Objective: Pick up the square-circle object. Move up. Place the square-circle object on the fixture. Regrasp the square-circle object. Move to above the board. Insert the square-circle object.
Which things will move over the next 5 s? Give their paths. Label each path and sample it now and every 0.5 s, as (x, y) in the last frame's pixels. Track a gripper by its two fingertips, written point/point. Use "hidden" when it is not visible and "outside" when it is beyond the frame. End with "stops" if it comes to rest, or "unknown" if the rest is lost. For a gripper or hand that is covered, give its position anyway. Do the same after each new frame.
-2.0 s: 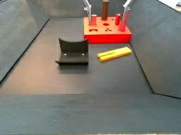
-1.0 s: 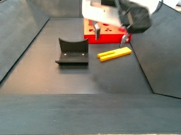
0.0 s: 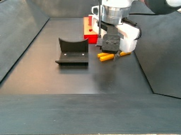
yellow two-pronged square-circle piece: (115, 54) (115, 54) (116, 54) (115, 53) (116, 50) (118, 40) (120, 29) (122, 18) (115, 10) (102, 7) (91, 5)
gripper: (102, 50)/(114, 59) (104, 52)/(114, 62) (107, 54)/(112, 59) (106, 53)/(111, 57) (107, 51)/(112, 56) (108, 43)/(114, 48) (110, 32)/(116, 36) (113, 17)/(119, 20) (105, 11)/(113, 14) (93, 9)/(103, 12) (84, 8)/(95, 10)

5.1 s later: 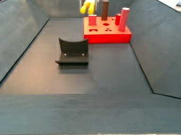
yellow two-pronged square-circle piece: (89, 5) (78, 7) (74, 9) (74, 11) (74, 20) (74, 34) (74, 42) stops
gripper: (82, 9)/(93, 10) (72, 13)/(83, 14) (66, 13)/(77, 13) (67, 12)/(78, 13) (69, 29)/(78, 29) (69, 45)/(78, 45) (62, 43)/(82, 43) (59, 29)/(81, 29) (66, 25)/(88, 25) (78, 25)/(101, 26) (91, 27)/(111, 30)

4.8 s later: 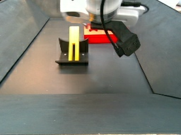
gripper: (87, 27)/(109, 28) (93, 26)/(110, 30) (95, 26)/(109, 32) (96, 28)/(106, 32) (97, 29)/(102, 31) (99, 30)/(101, 29) (94, 31)/(94, 29) (87, 31)/(86, 30) (81, 31)/(78, 29) (76, 31)/(73, 29) (74, 31)/(71, 29)

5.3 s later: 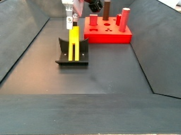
yellow two-pronged square-circle piece: (74, 42) (74, 42) (74, 42) (74, 42) (74, 42) (74, 42) (74, 42) (72, 39) (69, 29) (64, 14) (60, 3)
gripper: (74, 31)/(71, 29) (74, 31)/(71, 29) (74, 31)/(71, 29) (74, 31)/(71, 29) (74, 31)/(71, 29) (74, 31)/(71, 29) (74, 31)/(71, 29) (72, 31)/(70, 30) (67, 19)/(66, 16) (63, 3)/outside outside

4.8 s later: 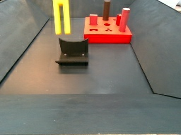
yellow two-pronged square-circle piece: (61, 5) (57, 1) (81, 0) hidden hidden hidden hidden hidden (111, 0) (114, 0) (118, 1)

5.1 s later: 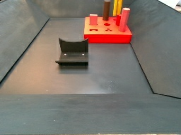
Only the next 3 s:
yellow two-pronged square-circle piece: (118, 1) (119, 3) (121, 4) (120, 5) (120, 6) (119, 8) (118, 9)
gripper: outside outside outside outside outside outside/(119, 1) (117, 1)/(118, 3)

